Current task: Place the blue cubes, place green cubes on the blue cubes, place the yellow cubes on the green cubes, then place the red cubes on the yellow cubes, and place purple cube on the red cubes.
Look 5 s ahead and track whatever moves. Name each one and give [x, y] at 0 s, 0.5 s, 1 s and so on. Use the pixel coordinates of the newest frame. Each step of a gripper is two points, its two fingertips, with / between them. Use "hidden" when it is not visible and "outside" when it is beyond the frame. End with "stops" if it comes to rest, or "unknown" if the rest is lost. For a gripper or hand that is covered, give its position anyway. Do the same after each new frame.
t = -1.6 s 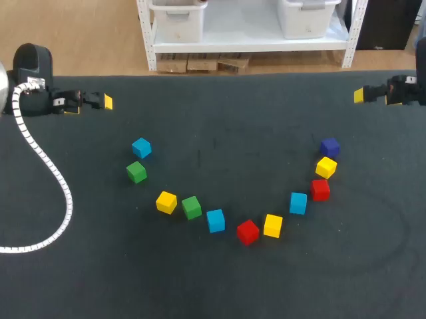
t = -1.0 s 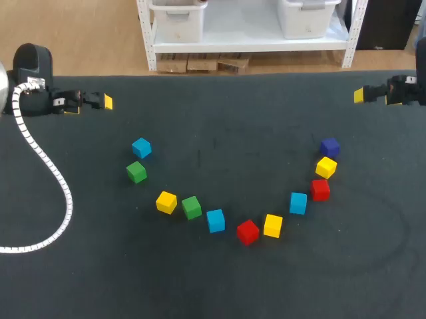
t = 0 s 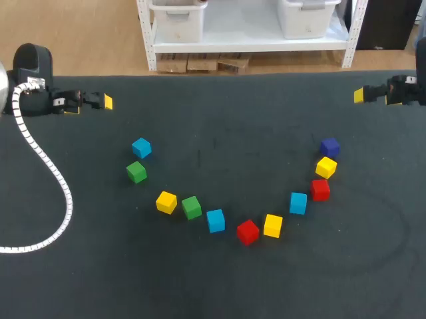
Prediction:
robot's left gripper: [78, 109]/[108, 105] [78, 109]/[108, 106] [88, 129]/[119, 131] [91, 121]/[118, 139] [116, 101]/[128, 132] [143, 110]/[146, 146] [165, 120]/[165, 158] [175, 118]/[173, 155] [182, 120]/[179, 157] [186, 123]/[181, 161] [192, 123]/[185, 161]

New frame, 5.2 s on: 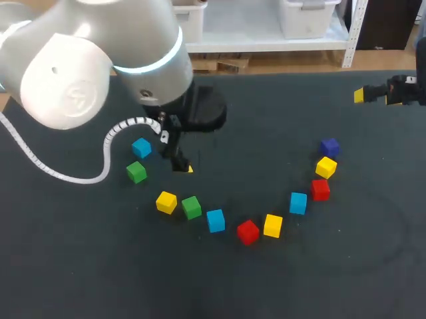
blue cube: [216, 221] [216, 221] [216, 221] [216, 221] [216, 221] [216, 221] [216, 221] [216, 221] [216, 219] [217, 206] [218, 192]
robot's left gripper: [196, 129]/[187, 168] [206, 139]/[208, 180] [210, 145]/[218, 184] [215, 158]/[223, 197] [218, 174]/[227, 212] [207, 184]/[217, 221] [208, 193]/[218, 227] [210, 198]/[219, 232] [212, 210]/[215, 223] [214, 202]/[217, 214] [210, 169]/[209, 180]

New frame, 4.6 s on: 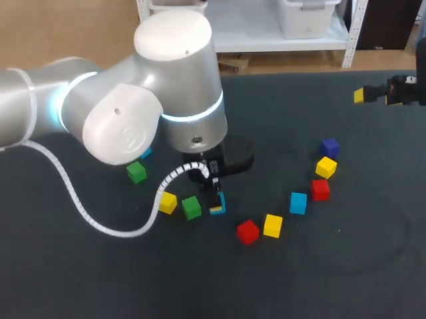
blue cube: [217, 203] [219, 189] [220, 174] [222, 162] stops
robot's left gripper: [214, 195]/[216, 207] [211, 163]/[210, 175] [218, 153]/[218, 164] [220, 155]/[220, 165] [220, 155]/[221, 164] [219, 155]/[219, 164] [218, 155]/[219, 164] [218, 156]/[219, 165] [217, 150]/[219, 169] [221, 135]/[224, 161] [192, 124]/[192, 148]

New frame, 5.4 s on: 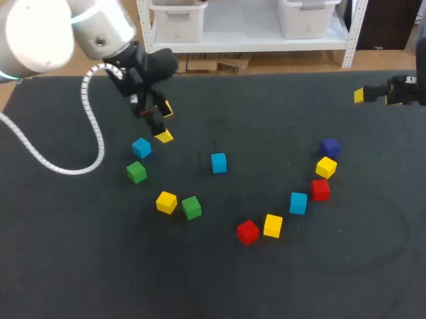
robot's left gripper: [169, 115]/[168, 139] [154, 115]/[154, 138] [149, 115]/[151, 138] [149, 115]/[151, 138] [149, 114]/[151, 138] [149, 115]/[151, 138] [149, 115]/[151, 138] [149, 114]/[151, 138] [153, 104]/[153, 130] [145, 95]/[130, 121] [149, 111]/[129, 131]

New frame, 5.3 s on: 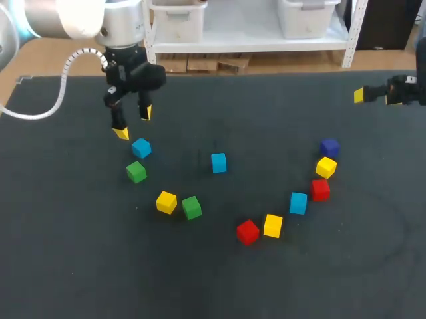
blue cube: [142, 148] [142, 148] [142, 148] [142, 148] [142, 148] [140, 150] [149, 142] [161, 134] [176, 138] [191, 142] [195, 153]
robot's left gripper: [146, 119]/[126, 136] [150, 122]/[130, 140] [147, 127]/[128, 147] [149, 134]/[130, 155] [151, 138]/[133, 157] [147, 143]/[138, 153] [149, 137]/[144, 144] [170, 126]/[168, 133] [194, 124]/[194, 132] [197, 132]/[198, 140] [199, 145]/[199, 153]

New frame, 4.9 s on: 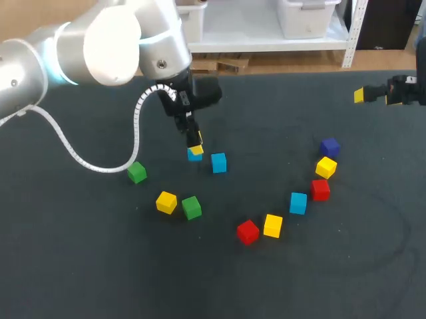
blue cube: [195, 152] [197, 158] [198, 161] stops
robot's left gripper: [198, 144]/[199, 151] [201, 151]/[201, 159] [202, 154]/[202, 162] [204, 154]/[204, 162] [204, 155]/[204, 163] [204, 155]/[204, 163] [204, 156]/[204, 163] [205, 156]/[205, 166] [204, 152]/[205, 169] [204, 157]/[204, 164] [203, 157]/[204, 166]

